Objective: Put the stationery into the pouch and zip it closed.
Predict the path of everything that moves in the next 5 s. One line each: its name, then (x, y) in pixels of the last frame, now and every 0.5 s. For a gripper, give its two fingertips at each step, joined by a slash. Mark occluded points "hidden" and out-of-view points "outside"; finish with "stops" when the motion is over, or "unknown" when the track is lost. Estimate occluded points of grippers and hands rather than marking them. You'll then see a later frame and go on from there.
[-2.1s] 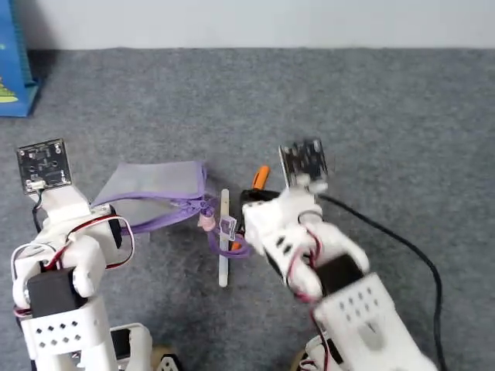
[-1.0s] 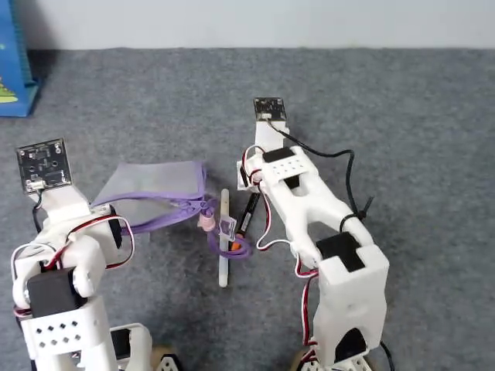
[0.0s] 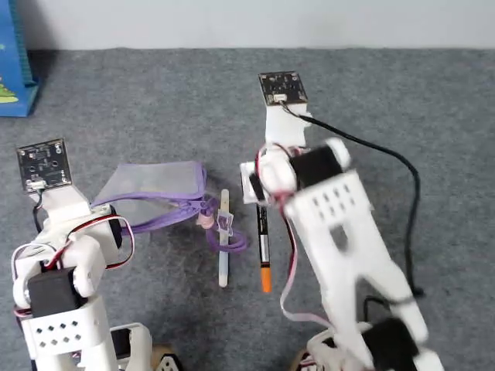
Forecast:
purple mesh zipper pouch: (153, 196) (153, 196) (153, 196) (153, 196) (153, 196) (153, 196) (151, 194) (145, 196) (138, 198) (131, 200) (134, 200)
orange and black marker: (262, 227) (248, 241) (239, 238) (233, 220) (190, 185) (154, 175) (155, 205) (147, 209) (136, 208) (126, 206) (128, 205)
left gripper: (99, 210)/(107, 209) (99, 210)/(107, 209) (99, 210)/(107, 209) (99, 210)/(107, 209) (99, 210)/(107, 209) (99, 210)/(107, 209) (99, 210)/(107, 209) (91, 209)/(99, 208) (82, 208)/(89, 206) (73, 207)/(80, 205) (76, 206)/(83, 204)
right gripper: (256, 185)/(265, 184) (234, 194)/(248, 186) (228, 193)/(249, 182) (234, 184)/(260, 172) (191, 159)/(214, 146) (146, 156)/(164, 142) (147, 206)/(160, 189) (169, 214)/(184, 199) (196, 212)/(215, 200) (223, 210)/(246, 201) (225, 202)/(240, 198)

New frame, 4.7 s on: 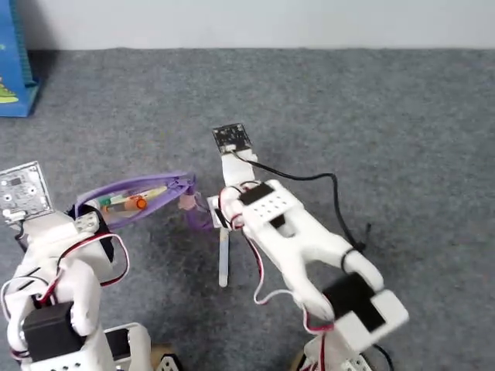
purple mesh zipper pouch: (133, 199) (134, 200) (152, 200) (165, 199) stops
orange and black marker: (127, 205) (128, 205) (146, 204) (159, 204) (160, 204) (163, 204) (166, 203) (168, 202) (170, 201) stops
cream and pale blue pen: (224, 238) (239, 240) (264, 239) (261, 231) (220, 208) (183, 200) (156, 202) (157, 199) stops
left gripper: (75, 206)/(82, 204) (78, 206)/(84, 204) (99, 202)/(106, 201) (113, 199)/(120, 199) stops
right gripper: (217, 204)/(235, 199) (232, 200)/(244, 197) (257, 197)/(266, 194) (256, 195)/(271, 188) (222, 187)/(241, 172) (193, 188)/(215, 166) (173, 195)/(197, 169) (177, 195)/(189, 183) (196, 197)/(207, 189) (227, 204)/(252, 192) (223, 204)/(255, 190)

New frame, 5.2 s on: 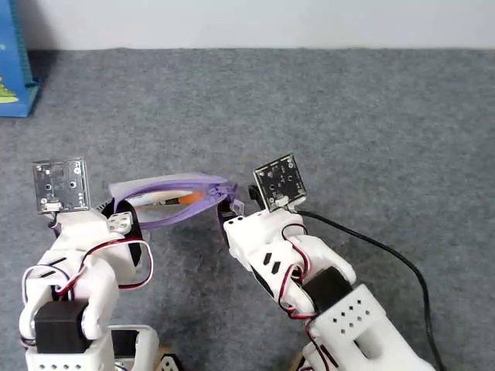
purple mesh zipper pouch: (166, 199) (164, 199) (164, 202) (166, 204) (168, 206) (167, 206) (167, 206) (167, 206) (167, 206) (167, 206) (187, 200)
orange and black marker: (172, 201) (170, 201) (174, 205) (176, 208) (178, 209) (178, 209) (178, 209) (178, 209) (178, 210) (178, 210) (202, 213)
cream and pale blue pen: (158, 197) (156, 197) (159, 200) (161, 202) (162, 203) (162, 203) (162, 203) (162, 203) (162, 203) (162, 204) (195, 202)
left gripper: (114, 199)/(121, 199) (112, 199)/(119, 200) (112, 199)/(119, 200) (112, 199)/(119, 201) (112, 200)/(119, 201) (112, 200)/(119, 202) (112, 200)/(119, 202) (112, 200)/(119, 202) (112, 200)/(119, 202) (112, 200)/(119, 202) (144, 178)/(166, 184)
right gripper: (220, 201)/(251, 185) (217, 202)/(234, 191) (235, 215)/(251, 209) (228, 222)/(245, 212) (222, 224)/(240, 213) (222, 222)/(243, 209) (224, 223)/(248, 207) (223, 221)/(246, 206) (220, 221)/(241, 207) (217, 222)/(231, 212) (220, 257)/(236, 246)

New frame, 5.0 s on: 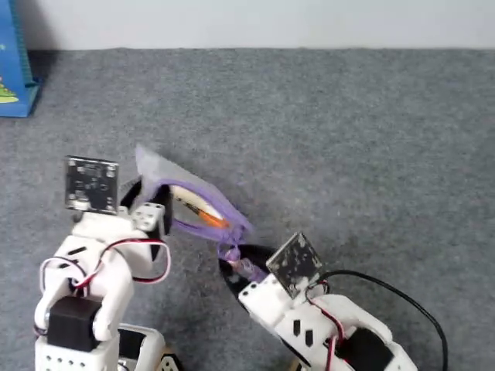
purple mesh zipper pouch: (187, 200) (220, 202) (253, 203) (275, 204) (282, 204) (286, 207) (283, 202) (287, 191) (289, 181) (296, 179) (306, 178)
orange and black marker: (202, 213) (226, 213) (251, 213) (268, 212) (275, 209) (278, 213) (275, 207) (282, 200) (287, 191) (297, 185) (309, 179)
cream and pale blue pen: (195, 202) (228, 201) (262, 200) (282, 198) (284, 197) (287, 201) (285, 197) (285, 194) (287, 188) (295, 185) (306, 182)
left gripper: (144, 178)/(166, 184) (164, 186)/(194, 199) (184, 194)/(222, 215) (201, 209)/(239, 240) (214, 229)/(243, 268) (230, 223)/(258, 246) (247, 230)/(254, 233) (249, 226)/(256, 230) (246, 222)/(252, 225) (249, 221)/(263, 233) (255, 220)/(280, 247)
right gripper: (220, 257)/(236, 246) (228, 256)/(245, 244) (235, 254)/(253, 242) (245, 250)/(264, 238) (256, 243)/(276, 231) (258, 250)/(278, 237) (259, 249)/(278, 237) (274, 226)/(297, 214) (315, 181)/(336, 173) (332, 163)/(353, 156) (331, 164)/(353, 157)

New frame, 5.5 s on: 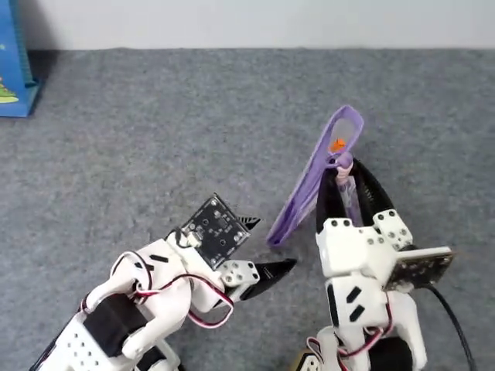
purple mesh zipper pouch: (316, 177) (315, 223) (309, 234) (303, 245) (297, 254) (293, 249) (286, 241) (286, 229) (266, 231) (248, 242) (241, 243)
orange and black marker: (321, 172) (329, 238) (321, 246) (314, 255) (307, 260) (303, 257) (295, 252) (292, 242) (276, 243) (262, 252) (256, 256)
cream and pale blue pen: (317, 179) (325, 240) (317, 248) (309, 257) (303, 264) (299, 260) (293, 255) (289, 245) (273, 245) (258, 255) (252, 259)
left gripper: (261, 220)/(298, 260) (259, 209)/(300, 246) (255, 213)/(295, 250) (251, 217)/(290, 255) (250, 225)/(286, 259) (257, 244)/(284, 263) (260, 245)/(272, 254) (247, 238)/(258, 245) (228, 235)/(247, 247) (213, 230)/(242, 250) (211, 230)/(238, 248)
right gripper: (330, 164)/(352, 158) (316, 189)/(340, 179) (313, 207)/(335, 194) (310, 225)/(331, 209) (307, 239)/(327, 221) (312, 233)/(332, 217) (340, 204)/(363, 194) (356, 184)/(379, 177) (336, 193)/(358, 184) (312, 208)/(333, 192) (291, 214)/(310, 194)

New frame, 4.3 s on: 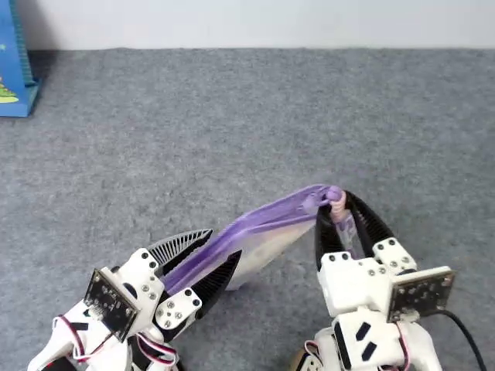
purple mesh zipper pouch: (251, 242) (243, 243) (240, 245) (242, 246) (241, 246) (241, 245) (245, 238) (265, 225) (308, 196) (286, 195) (267, 236)
orange and black marker: (265, 251) (258, 254) (254, 257) (256, 257) (255, 257) (254, 256) (257, 248) (274, 239) (308, 231) (288, 233) (285, 263)
cream and pale blue pen: (261, 254) (254, 257) (250, 260) (252, 260) (251, 260) (251, 259) (254, 251) (270, 240) (300, 225) (282, 218) (275, 256)
left gripper: (213, 230)/(242, 250) (213, 230)/(242, 250) (205, 230)/(225, 243) (205, 230)/(230, 249) (206, 230)/(231, 249) (208, 231)/(228, 245) (209, 234)/(221, 241) (207, 239)/(218, 246) (202, 238)/(207, 242) (202, 237)/(227, 258) (177, 223)/(231, 254)
right gripper: (323, 205)/(344, 191) (297, 213)/(316, 193) (291, 214)/(310, 194) (291, 214)/(311, 194) (292, 215)/(311, 195) (292, 215)/(311, 196) (295, 212)/(314, 193) (331, 200)/(351, 186) (387, 189)/(411, 186) (336, 184)/(357, 179) (308, 202)/(326, 189)

